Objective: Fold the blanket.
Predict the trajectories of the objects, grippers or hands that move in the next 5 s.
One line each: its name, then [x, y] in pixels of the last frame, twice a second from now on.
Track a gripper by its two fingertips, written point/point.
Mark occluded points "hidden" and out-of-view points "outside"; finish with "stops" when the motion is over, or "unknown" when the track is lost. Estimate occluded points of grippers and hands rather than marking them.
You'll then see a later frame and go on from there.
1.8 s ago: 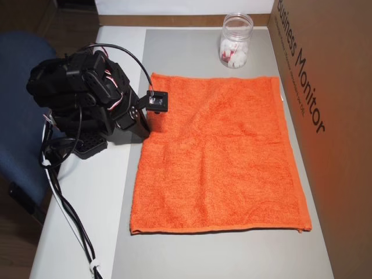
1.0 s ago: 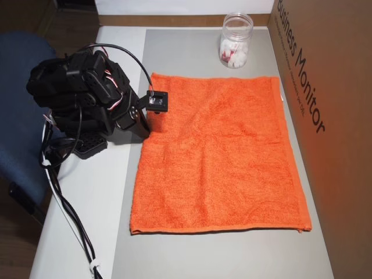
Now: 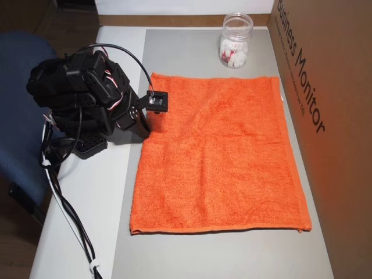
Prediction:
black robot gripper: [146, 138]/[149, 135] [146, 139]/[149, 135] [148, 129]/[151, 125] [149, 121]/[152, 117] [151, 124]/[154, 121] [152, 128]/[156, 124] [139, 141]/[143, 138] [122, 162]/[127, 159] [113, 176]/[119, 174] [111, 193]/[120, 191] [113, 213]/[126, 208]

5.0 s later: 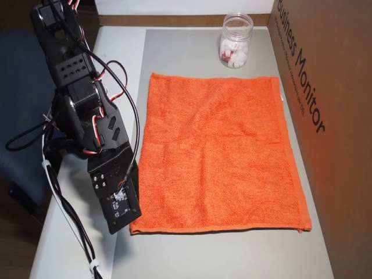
black robot gripper: [113, 213]/[126, 208] [117, 221]/[132, 214] [121, 229]/[138, 220] [121, 237]/[139, 227] [124, 239]/[140, 229] [129, 236]/[141, 228] [133, 233]/[140, 228] [136, 232]/[141, 228] [140, 226]/[144, 222] [144, 216]/[149, 213] [150, 203]/[155, 199]

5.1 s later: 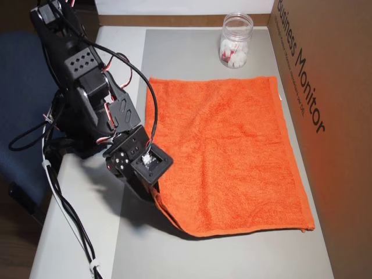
orange towel: [224, 157] [228, 155] [233, 150] [238, 144] [243, 139] [244, 133] [242, 127] [242, 121] [243, 121] [244, 124] [245, 129]
black robot gripper: [152, 201]/[156, 196] [166, 180]/[170, 171] [186, 147]/[188, 137] [207, 114]/[207, 104] [227, 81]/[226, 70] [248, 63]/[245, 53] [251, 48]/[247, 40] [260, 35]/[256, 30] [272, 38]/[267, 33] [277, 45]/[272, 41] [277, 56]/[273, 52]

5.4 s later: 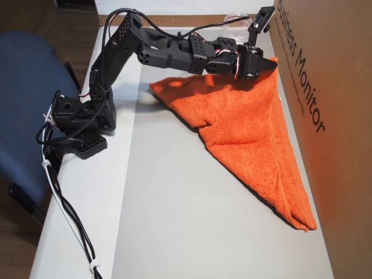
black robot gripper: [277, 65]/[273, 62] [271, 69]/[267, 66] [267, 76]/[264, 73] [265, 78]/[261, 73] [262, 79]/[257, 71] [262, 82]/[255, 69] [266, 59]/[259, 46] [260, 55]/[253, 40] [245, 64]/[240, 48] [229, 73]/[226, 56] [210, 74]/[205, 62]

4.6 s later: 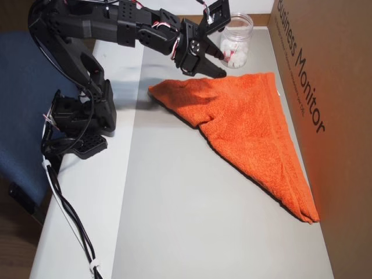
black robot gripper: [226, 74]/[224, 58] [206, 74]/[200, 63] [186, 74]/[177, 69] [168, 76]/[155, 76] [157, 88]/[142, 85] [158, 91]/[142, 89] [162, 96]/[148, 94] [162, 94]/[147, 94] [161, 92]/[146, 94] [160, 90]/[145, 94] [157, 90]/[149, 93]

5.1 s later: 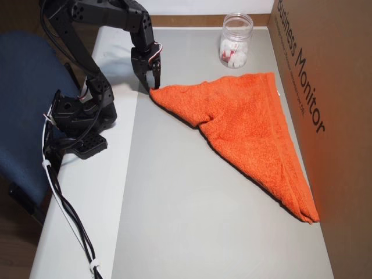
black robot gripper: [157, 90]/[149, 92] [154, 79]/[148, 79] [152, 68]/[147, 66] [149, 67]/[147, 62] [144, 79]/[147, 71] [141, 90]/[148, 78] [146, 97]/[151, 84] [148, 102]/[153, 89] [150, 103]/[154, 91] [152, 103]/[155, 92] [153, 102]/[156, 95]

